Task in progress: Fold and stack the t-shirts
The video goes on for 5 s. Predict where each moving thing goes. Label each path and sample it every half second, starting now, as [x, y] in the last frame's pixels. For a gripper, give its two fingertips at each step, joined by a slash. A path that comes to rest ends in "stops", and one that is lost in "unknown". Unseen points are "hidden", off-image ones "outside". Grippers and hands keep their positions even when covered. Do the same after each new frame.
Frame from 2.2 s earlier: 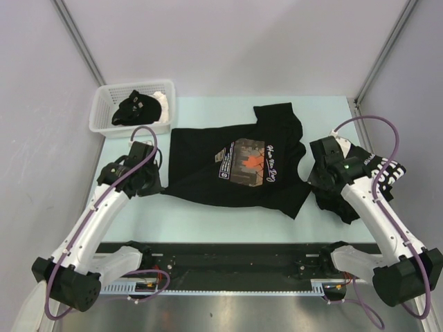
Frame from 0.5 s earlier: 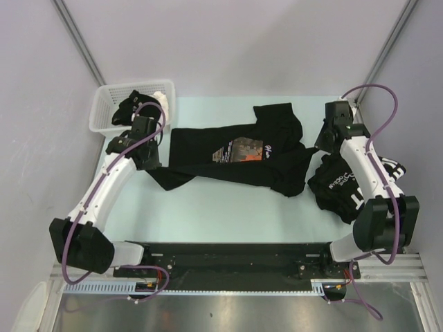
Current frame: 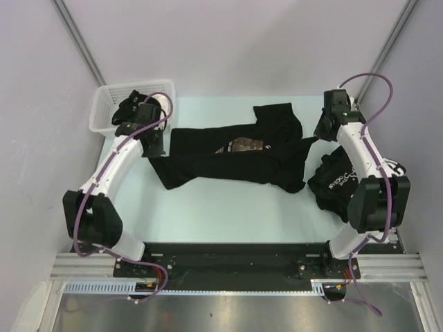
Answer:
robot's left gripper: [155, 155]/[155, 155] [161, 146]/[161, 146] [165, 146]/[165, 146] [165, 143]/[168, 143] [167, 150]/[170, 150] [168, 183]/[172, 182] [166, 182]/[178, 180] [164, 183]/[179, 180] [165, 181]/[176, 179] [170, 182]/[174, 181] [172, 183]/[172, 183]
robot's right gripper: [322, 137]/[322, 137] [322, 127]/[322, 127] [321, 128]/[321, 128] [319, 125]/[328, 128] [308, 123]/[318, 126] [300, 131]/[310, 134] [300, 129]/[310, 132] [308, 124]/[319, 128] [312, 124]/[323, 127] stops

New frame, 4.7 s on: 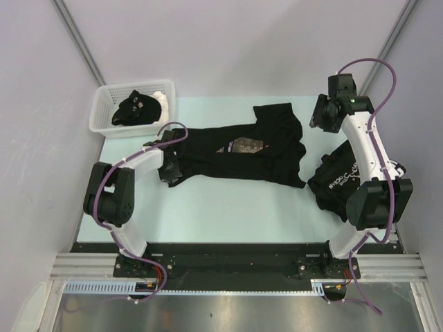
black t-shirt with orange leaf print: [239, 149] [239, 150] [236, 152] [233, 154] stops
robot's left gripper: [172, 182]/[172, 182] [170, 184]/[170, 184] [159, 183]/[159, 183] [155, 186]/[155, 186] [148, 186]/[152, 186] [149, 178]/[156, 178] [154, 174]/[161, 174] [153, 173]/[160, 173] [152, 174]/[159, 174] stops
robot's right gripper: [313, 126]/[324, 129] [314, 126]/[325, 129] [316, 125]/[327, 129] [317, 127]/[328, 131] [315, 131]/[326, 135] [305, 132]/[317, 135] [283, 156]/[294, 158] [280, 165]/[290, 167] [283, 167]/[295, 169] [282, 170]/[288, 171] [287, 171]/[287, 171]

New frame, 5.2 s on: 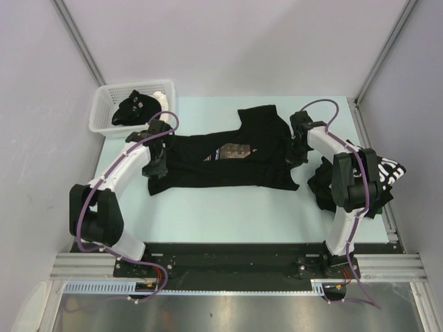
robot's left gripper: [151, 176]/[158, 176] [151, 177]/[158, 176] [150, 178]/[158, 178] [150, 178]/[158, 178] [150, 179]/[158, 178] [149, 180]/[157, 180] [148, 182]/[156, 182] [148, 183]/[156, 182] [148, 183]/[156, 182] [147, 184]/[156, 183] [146, 188]/[155, 187]
robot's right gripper: [290, 168]/[290, 168] [290, 155]/[290, 155] [289, 150]/[289, 150] [289, 154]/[297, 155] [282, 143]/[291, 144] [270, 139]/[279, 139] [262, 145]/[271, 146] [263, 155]/[271, 156] [263, 157]/[263, 157] [261, 143]/[261, 143] [251, 146]/[255, 146]

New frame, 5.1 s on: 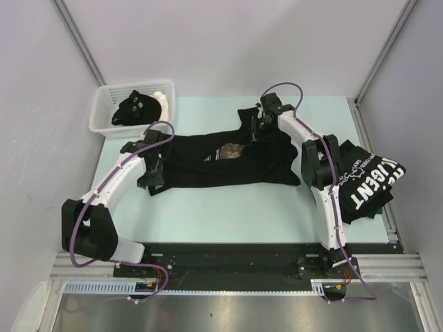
robot's left gripper: [146, 187]/[155, 187] [147, 187]/[156, 186] [159, 183]/[161, 183] [172, 176]/[172, 176] [168, 148]/[173, 147] [166, 164]/[171, 164] [163, 177]/[168, 176] [163, 180]/[169, 179] [166, 181]/[171, 180] [168, 175]/[173, 174] [172, 149]/[184, 149]
robot's right gripper: [250, 145]/[255, 146] [252, 133]/[261, 134] [262, 120]/[274, 121] [271, 143]/[279, 144] [270, 114]/[284, 115] [275, 109]/[294, 111] [264, 110]/[279, 110] [263, 109]/[277, 108] [269, 109]/[271, 109] [271, 113]/[271, 113] [277, 108]/[277, 108]

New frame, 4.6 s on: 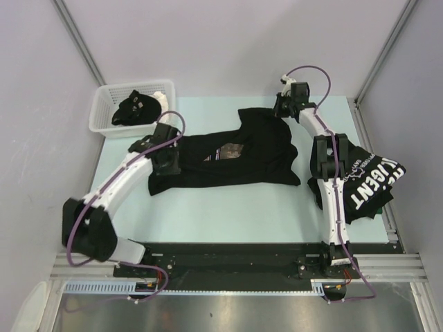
robot's left gripper: [169, 172]/[176, 172] [169, 146]/[181, 145] [168, 151]/[179, 149] [179, 160]/[179, 160] [182, 176]/[182, 176] [183, 178]/[183, 178] [173, 178]/[184, 177] [156, 192]/[174, 188] [156, 189]/[173, 184] [160, 186]/[173, 182] [171, 182]/[171, 182]
robot's right gripper: [272, 113]/[272, 113] [278, 108]/[278, 108] [280, 108]/[280, 108] [279, 108]/[279, 108] [278, 110]/[279, 110] [273, 111]/[290, 112] [270, 125]/[289, 127] [271, 125]/[291, 127] [274, 124]/[294, 126] [275, 126]/[294, 128] [276, 129]/[296, 131]

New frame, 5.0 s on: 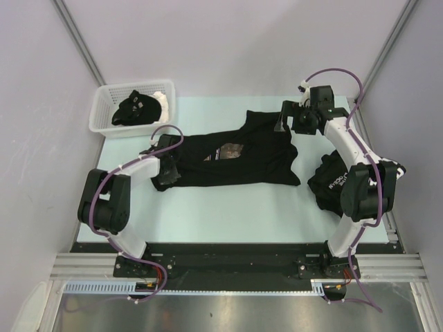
black t-shirt with orange leaf print: [230, 156] [227, 160] [221, 167] [217, 171] stops
robot's left gripper: [171, 182]/[171, 182] [167, 192]/[167, 192] [163, 203]/[163, 203] [165, 215]/[173, 213] [168, 184]/[177, 181] [168, 169]/[177, 167] [169, 178]/[178, 176] [175, 189]/[178, 188] [172, 199]/[172, 199] [169, 202]/[169, 202] [166, 204]/[166, 204]
robot's right gripper: [276, 129]/[296, 132] [276, 119]/[296, 122] [274, 109]/[294, 112] [275, 111]/[294, 115] [274, 105]/[292, 109] [262, 105]/[280, 107] [263, 119]/[280, 123] [266, 158]/[268, 158] [259, 176]/[259, 176] [261, 181]/[261, 181] [266, 180]/[266, 180]

